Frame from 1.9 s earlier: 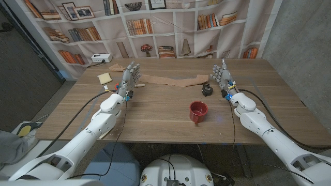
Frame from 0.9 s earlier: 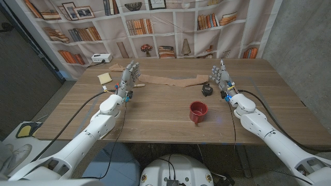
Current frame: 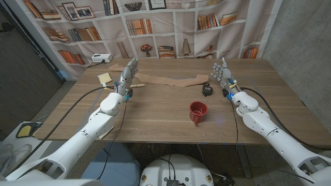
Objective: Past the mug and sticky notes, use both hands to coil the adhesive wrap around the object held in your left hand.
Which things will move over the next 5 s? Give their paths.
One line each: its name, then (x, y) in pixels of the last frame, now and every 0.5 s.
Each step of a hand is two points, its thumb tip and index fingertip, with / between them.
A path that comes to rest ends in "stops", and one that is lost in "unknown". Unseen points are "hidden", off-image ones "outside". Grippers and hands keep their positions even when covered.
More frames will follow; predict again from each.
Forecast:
left hand: (135, 58)/(138, 60) (136, 57)/(138, 59) (137, 57)/(137, 57) (141, 58)/(138, 56) (142, 59)/(138, 55) (143, 62)/(137, 56) (143, 64)/(137, 56) (144, 67)/(136, 56) (143, 69)/(136, 57) (142, 69)/(135, 58) (140, 70)/(133, 58)

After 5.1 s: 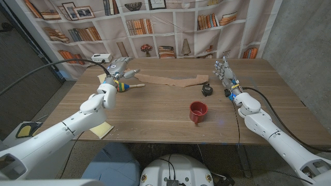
left hand: (140, 70)/(132, 58) (137, 72)/(130, 59) (136, 74)/(128, 60) (134, 76)/(127, 62) (132, 77)/(125, 64) (131, 78)/(124, 65) (130, 80)/(125, 67) (129, 81)/(125, 68) (129, 83)/(125, 69) (128, 85)/(124, 72) (128, 87)/(124, 74)

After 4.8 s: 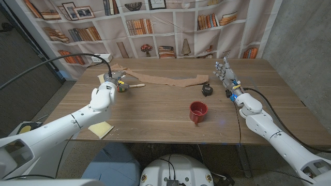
left hand: (128, 86)/(124, 73) (127, 88)/(123, 75) (125, 89)/(123, 76) (125, 89)/(123, 76) (124, 90)/(123, 76) (125, 90)/(124, 77) (126, 91)/(125, 77) (126, 92)/(126, 78) (127, 92)/(127, 78) stops

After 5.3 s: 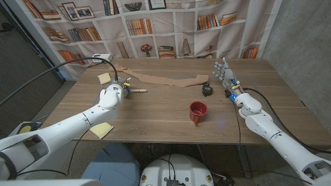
colorful wooden maraca: (129, 91) (130, 91) (131, 90) (132, 89) (134, 87) (136, 85) (138, 83) (140, 81) (142, 79) (144, 78) (146, 78)
left hand: (127, 95)/(130, 79) (127, 95)/(129, 81) (128, 95)/(130, 82) (129, 94)/(130, 82) (131, 93)/(132, 81) (133, 92)/(133, 79) (135, 90)/(135, 78) (137, 89)/(137, 76) (138, 86)/(139, 74) (140, 85)/(142, 72) (142, 84)/(143, 72)
right hand: (224, 57)/(216, 63) (224, 58)/(216, 63) (225, 58)/(217, 63) (226, 59)/(218, 63) (226, 59)/(218, 63) (226, 58)/(218, 63) (227, 57)/(219, 62) (228, 56)/(220, 61) (228, 55)/(221, 60) stops

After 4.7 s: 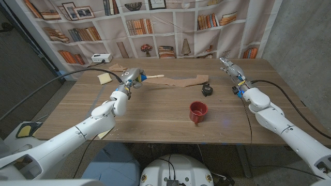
right hand: (220, 59)/(222, 59) (217, 60)/(221, 57) (214, 62)/(221, 56) (213, 64)/(220, 55) (212, 66)/(219, 56) (210, 69)/(217, 57) (208, 71)/(214, 59) (206, 73)/(212, 60) (204, 74)/(209, 61) (200, 74)/(206, 61) (198, 75)/(204, 62)

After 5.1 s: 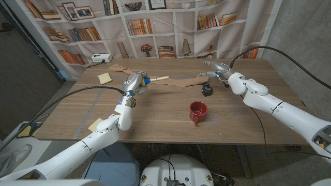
right hand: (198, 75)/(203, 63) (198, 76)/(203, 64) (198, 78)/(202, 66) (198, 79)/(202, 68) (199, 82)/(202, 71) (199, 83)/(202, 72) (198, 84)/(201, 73) (199, 84)/(200, 74) (201, 83)/(200, 74) (200, 82)/(200, 73) (199, 76)/(199, 66)

